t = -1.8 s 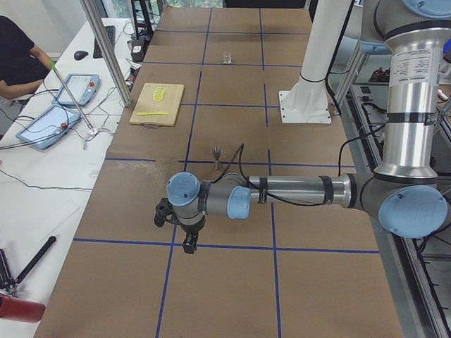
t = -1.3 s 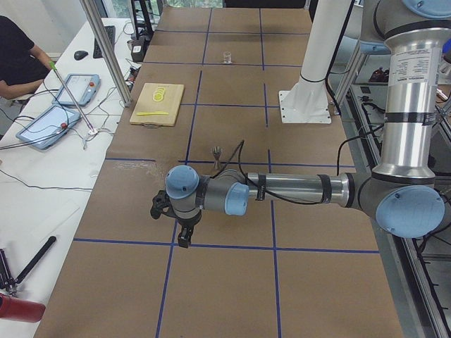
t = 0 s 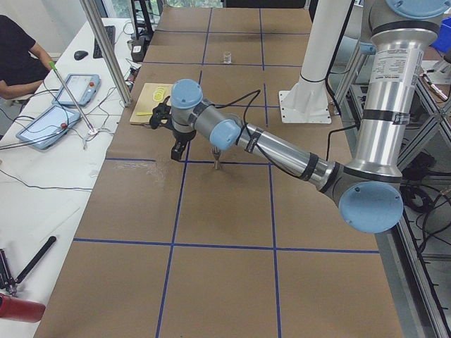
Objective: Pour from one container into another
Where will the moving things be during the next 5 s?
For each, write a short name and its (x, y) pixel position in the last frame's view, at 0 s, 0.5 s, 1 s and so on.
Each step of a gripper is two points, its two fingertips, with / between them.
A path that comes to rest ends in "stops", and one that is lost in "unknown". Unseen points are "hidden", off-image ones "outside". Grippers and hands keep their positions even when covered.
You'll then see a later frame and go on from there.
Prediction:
steel jigger: (217, 158) (217, 158) (217, 158) (217, 158) (217, 158) (217, 158) (217, 158) (217, 158) (217, 158) (216, 157) (212, 144)
robot's left gripper: (179, 158)/(189, 139) (212, 141)/(216, 124) (235, 148)/(234, 131) (240, 159)/(237, 143) (229, 163)/(227, 148) (223, 164)/(221, 150) (221, 164)/(219, 151) (218, 165)/(216, 152) (213, 165)/(212, 154) (211, 164)/(210, 157) (208, 153)/(208, 149)
robot's right gripper: (223, 4)/outside (223, 4)/(222, 1) (222, 4)/(222, 0) (226, 2)/outside (233, 8)/(235, 3) (236, 16)/(239, 10) (240, 20)/(243, 15) (243, 24)/(245, 19) stops

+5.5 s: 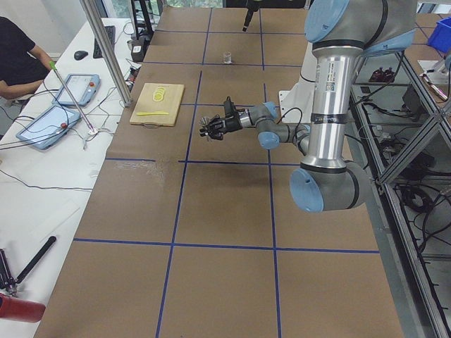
steel jigger: (207, 130) (210, 120) (211, 116) (212, 116) (213, 116) (213, 116) (213, 116) (213, 115) (215, 112) (218, 104) (222, 97)
robot's left gripper: (201, 135)/(200, 132) (204, 123)/(204, 120) (207, 121)/(208, 118) (207, 120)/(209, 118) (207, 120)/(209, 118) (207, 122)/(209, 120) (207, 121)/(209, 119) (207, 120)/(209, 118) (207, 118)/(209, 116) (208, 113)/(210, 111) (214, 101)/(216, 99)
robot's right gripper: (244, 32)/(246, 26) (240, 36)/(242, 29) (232, 42)/(234, 35) (227, 53)/(229, 45) (225, 60)/(227, 52) (225, 63)/(226, 54) (225, 63)/(226, 55) (225, 63)/(226, 57) (224, 63)/(225, 58) (224, 59)/(224, 54) (222, 53)/(221, 48)

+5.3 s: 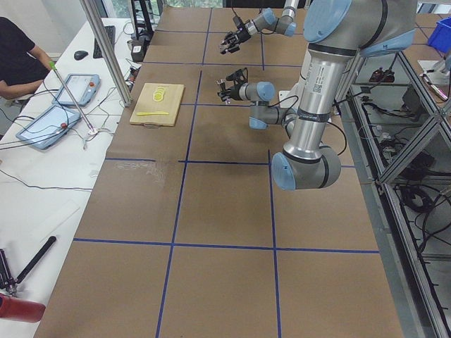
steel jigger: (225, 92) (224, 90) (225, 87) (226, 83) (228, 82) stops
robot's left gripper: (218, 95)/(221, 93) (220, 91)/(223, 90) (220, 90)/(222, 88) (221, 85)/(224, 84) (225, 83)/(228, 81) stops

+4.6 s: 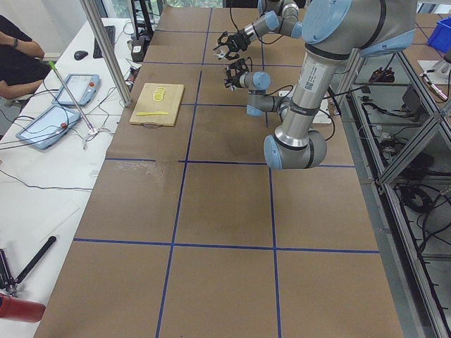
steel jigger: (230, 80) (230, 80) (230, 80) (230, 79) (229, 79) (228, 78) (222, 80) (212, 87) (202, 97) (198, 117) (194, 137)
small clear glass: (221, 53) (222, 53) (223, 53) (223, 53) (223, 52) (222, 51) (221, 47) (220, 42) (220, 38) stops
robot's left gripper: (226, 81)/(228, 80) (225, 81)/(228, 79) (225, 81)/(228, 79) (225, 81)/(228, 80) (225, 80)/(228, 79) (224, 79)/(227, 77) (220, 78)/(223, 76) (211, 84)/(213, 82) (198, 99)/(200, 97) (191, 120)/(193, 118) (186, 141)/(187, 138)
robot's right gripper: (217, 59)/(212, 51) (217, 59)/(212, 50) (218, 58)/(214, 50) (219, 58)/(214, 50) (219, 58)/(215, 49) (218, 57)/(214, 48) (216, 52)/(214, 44) (215, 44)/(214, 37) stops

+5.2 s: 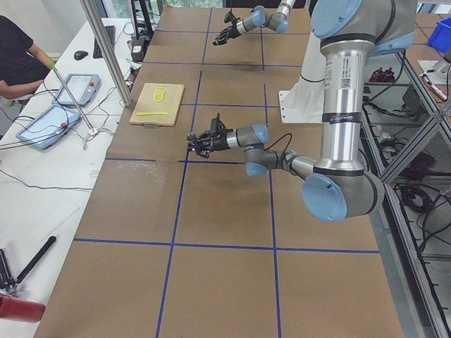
steel jigger: (193, 144) (209, 153) (212, 155) (214, 157) stops
small clear glass: (216, 39) (216, 41) (217, 42) (218, 43) (218, 44) (218, 44) (218, 44) (218, 44) (219, 44) (221, 47) (224, 50)
robot's left gripper: (188, 149)/(188, 145) (204, 158)/(204, 155) (208, 161)/(208, 158) (208, 162)/(208, 159) (209, 162)/(208, 159) (208, 162)/(208, 158) (208, 163)/(208, 157) (211, 166)/(211, 152) (216, 167)/(216, 153) (222, 167)/(224, 152) (230, 167)/(233, 153)
robot's right gripper: (213, 44)/(215, 40) (212, 45)/(213, 41) (213, 46)/(214, 42) (214, 47)/(215, 43) (215, 48)/(216, 44) (215, 49)/(216, 44) (215, 49)/(216, 44) (215, 49)/(216, 44) (215, 49)/(216, 44) (217, 50)/(218, 46) (220, 55)/(221, 51)

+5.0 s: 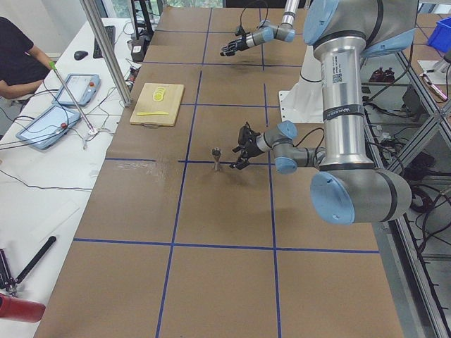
robot's left gripper: (231, 167)/(233, 152) (241, 155)/(245, 140) (244, 150)/(247, 135) (245, 147)/(249, 132) (245, 147)/(249, 132) (245, 146)/(249, 132) (245, 146)/(249, 131) (246, 145)/(249, 131) (246, 143)/(250, 128) (242, 139)/(247, 124) (232, 137)/(240, 122)
robot's right gripper: (220, 55)/(221, 51) (223, 59)/(224, 55) (225, 61)/(226, 57) (225, 62)/(226, 58) (225, 62)/(227, 56) (226, 63)/(227, 55) (226, 63)/(227, 55) (226, 62)/(228, 55) (231, 60)/(232, 53) (241, 59)/(240, 51) (249, 55)/(248, 47)

